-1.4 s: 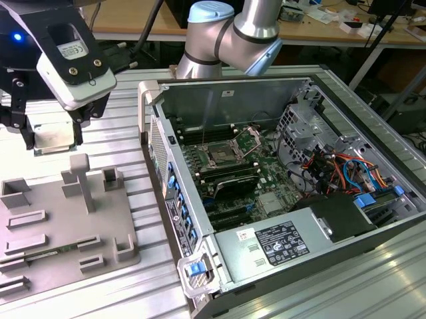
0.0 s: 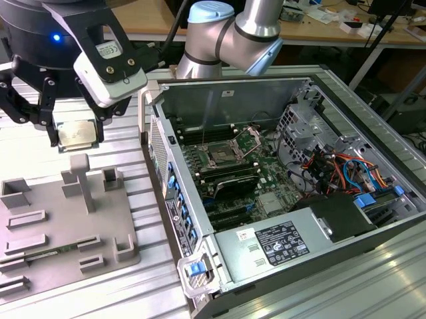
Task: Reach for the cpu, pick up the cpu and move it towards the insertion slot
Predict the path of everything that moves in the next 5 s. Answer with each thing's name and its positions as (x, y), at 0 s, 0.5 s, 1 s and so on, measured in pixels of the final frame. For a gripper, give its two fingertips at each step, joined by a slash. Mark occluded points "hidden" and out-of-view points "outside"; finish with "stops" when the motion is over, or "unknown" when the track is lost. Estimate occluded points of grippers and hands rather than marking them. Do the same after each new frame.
square silver CPU: (77, 136) (83, 135) (88, 135) (93, 134) (98, 134) (102, 133) (106, 133) (111, 132) (117, 132) (122, 131) (128, 130)
gripper: (98, 138)/(59, 142) (103, 137)/(64, 142) (108, 136)/(70, 141) (112, 136)/(75, 140) (117, 135)/(80, 139) (120, 135)/(84, 139) (124, 134)/(88, 139) (128, 134)/(93, 138) (133, 133)/(98, 137) (139, 132)/(105, 136) (145, 132)/(111, 136)

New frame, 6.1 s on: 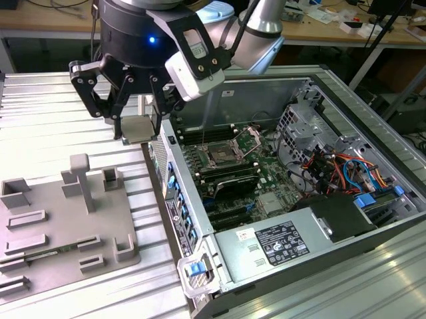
square silver CPU: (138, 130) (142, 130) (146, 129) (151, 129) (155, 129) (159, 128) (163, 128) (167, 127) (172, 127) (176, 127) (180, 126)
gripper: (154, 131)/(121, 135) (157, 131)/(125, 134) (160, 130)/(128, 134) (166, 130)/(134, 134) (169, 130)/(138, 133) (172, 129)/(141, 133) (176, 129)/(146, 133) (180, 129)/(150, 132) (184, 128)/(154, 132) (188, 128)/(159, 131) (192, 128)/(163, 131)

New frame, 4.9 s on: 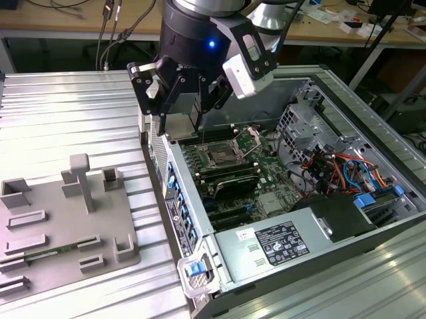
square silver CPU: (179, 126) (182, 126) (186, 126) (190, 126) (197, 125) (201, 124) (203, 122) (204, 119) (205, 118) stops
gripper: (191, 128)/(162, 131) (195, 127)/(166, 131) (197, 127)/(169, 130) (201, 127)/(173, 130) (207, 126)/(180, 129) (213, 126)/(186, 129) (214, 123)/(187, 125) (215, 121)/(189, 123) (216, 119)/(190, 121) stops

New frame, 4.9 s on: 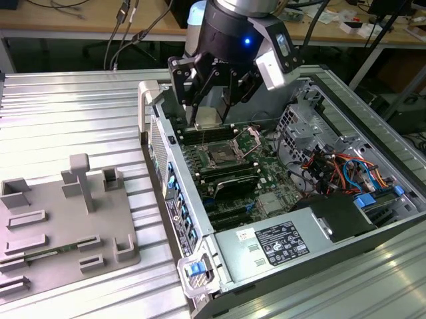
square silver CPU: (207, 118) (209, 118) (213, 119) (216, 121) (216, 121) (216, 121) (217, 121) (220, 121) (222, 120) (225, 117) (230, 112)
gripper: (218, 119)/(192, 121) (220, 119)/(194, 121) (223, 120)/(198, 121) (225, 122)/(200, 123) (225, 122)/(200, 123) (226, 123)/(201, 124) (227, 123)/(203, 124) (229, 122)/(205, 123) (232, 121)/(208, 122) (235, 118)/(212, 119) (238, 114)/(216, 114)

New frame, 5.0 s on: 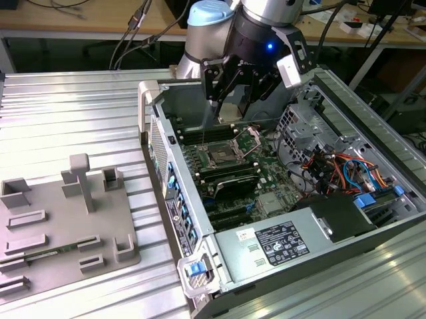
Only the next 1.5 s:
square silver CPU: (230, 112) (231, 110) (232, 105) (234, 98)
gripper: (238, 114)/(216, 114) (238, 113)/(217, 114) (238, 106)/(217, 107) (240, 100)/(220, 101)

